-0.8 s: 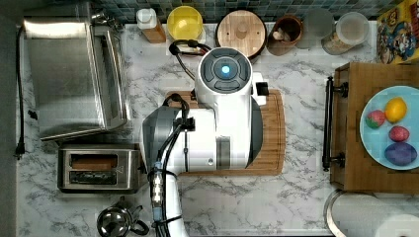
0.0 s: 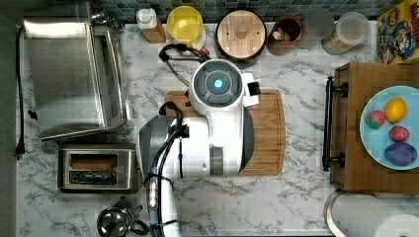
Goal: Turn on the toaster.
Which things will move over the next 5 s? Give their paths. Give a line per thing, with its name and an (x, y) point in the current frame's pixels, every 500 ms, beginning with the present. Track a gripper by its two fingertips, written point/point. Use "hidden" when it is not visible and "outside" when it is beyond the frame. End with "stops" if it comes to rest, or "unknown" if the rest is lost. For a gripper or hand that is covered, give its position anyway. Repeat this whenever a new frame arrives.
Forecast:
gripper: (211, 111)/(206, 107) (188, 137)/(183, 135) (160, 156)/(154, 155) (138, 162)/(131, 162) (144, 158)/(138, 157) (155, 160)/(149, 160) (157, 156)/(152, 156) (152, 158)/(146, 157) (150, 162)/(144, 163) (152, 159)/(147, 159) (153, 157)/(147, 157)

